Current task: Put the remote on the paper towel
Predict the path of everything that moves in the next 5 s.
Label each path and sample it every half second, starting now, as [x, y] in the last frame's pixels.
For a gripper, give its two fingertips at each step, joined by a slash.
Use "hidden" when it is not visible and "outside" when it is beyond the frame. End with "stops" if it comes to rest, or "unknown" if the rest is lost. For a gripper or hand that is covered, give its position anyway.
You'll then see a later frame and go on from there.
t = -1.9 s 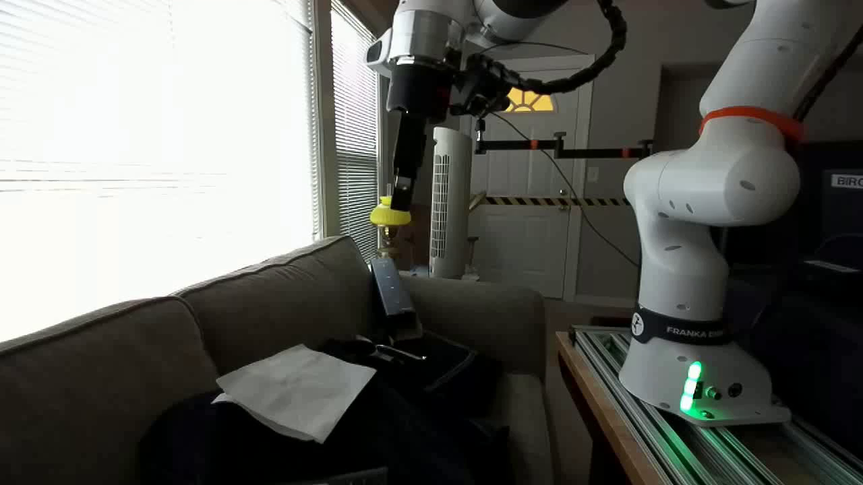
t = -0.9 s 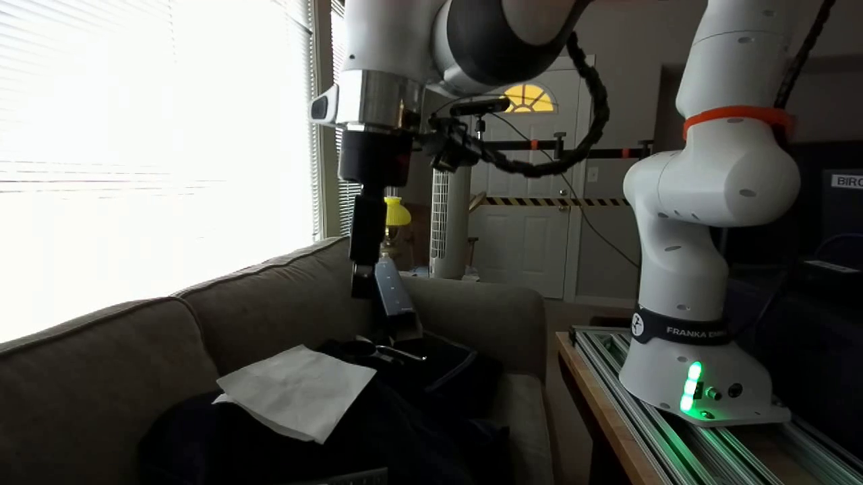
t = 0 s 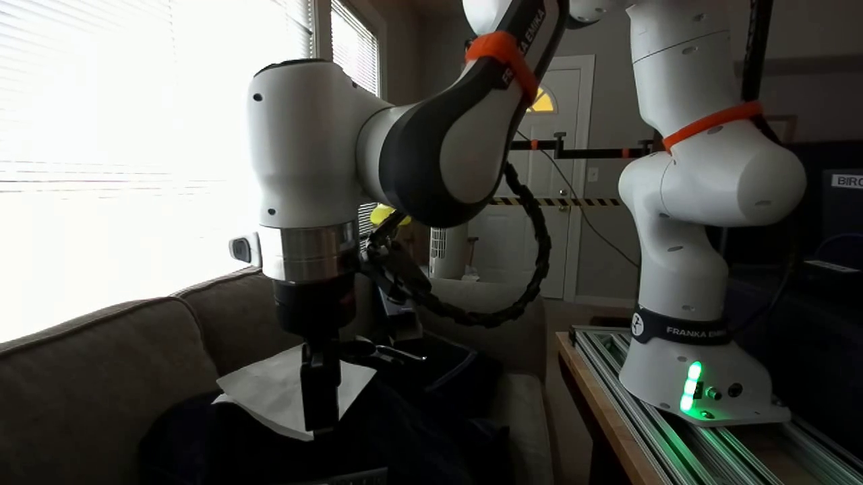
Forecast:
black remote control: [351, 481] [351, 481] hidden hidden hidden hidden hidden hidden hidden [330, 469] [283, 447]
gripper: [326, 385]/[327, 440] [331, 382]/[333, 437] [356, 444]/outside [318, 443]/outside [302, 453]/outside [301, 457]/outside [304, 461]/outside [299, 476]/outside [302, 476]/outside [294, 476]/outside [244, 429]/[227, 474]

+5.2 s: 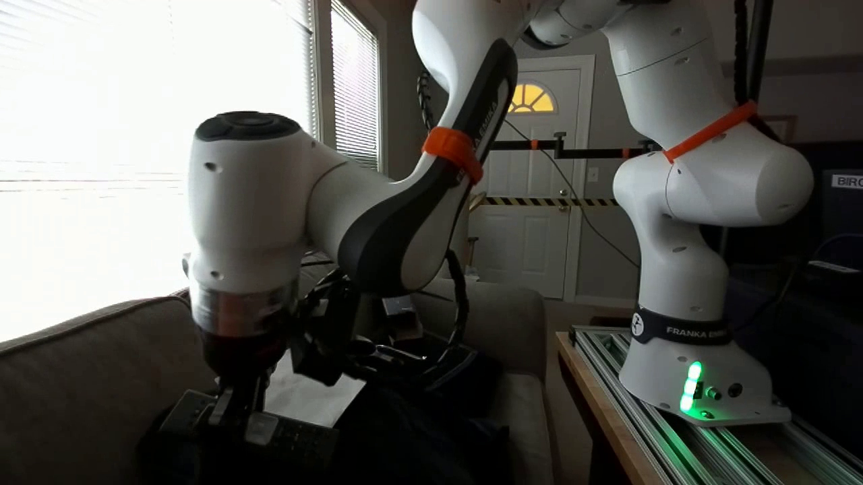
black remote control: [248, 431] [300, 377] [314, 355] [325, 335] [323, 308] [320, 327] [314, 359] [302, 370] [289, 381] [290, 388] [297, 393]
gripper: [251, 410]/[233, 447] [298, 365]/[287, 382] [350, 373]/[349, 385] [335, 353]/[336, 362] [315, 290]/[322, 295] [310, 329]/[328, 333] [307, 352]/[331, 355] [283, 352]/[309, 353] [266, 372]/[294, 376] [286, 383]/[317, 388] [285, 336]/[332, 350]

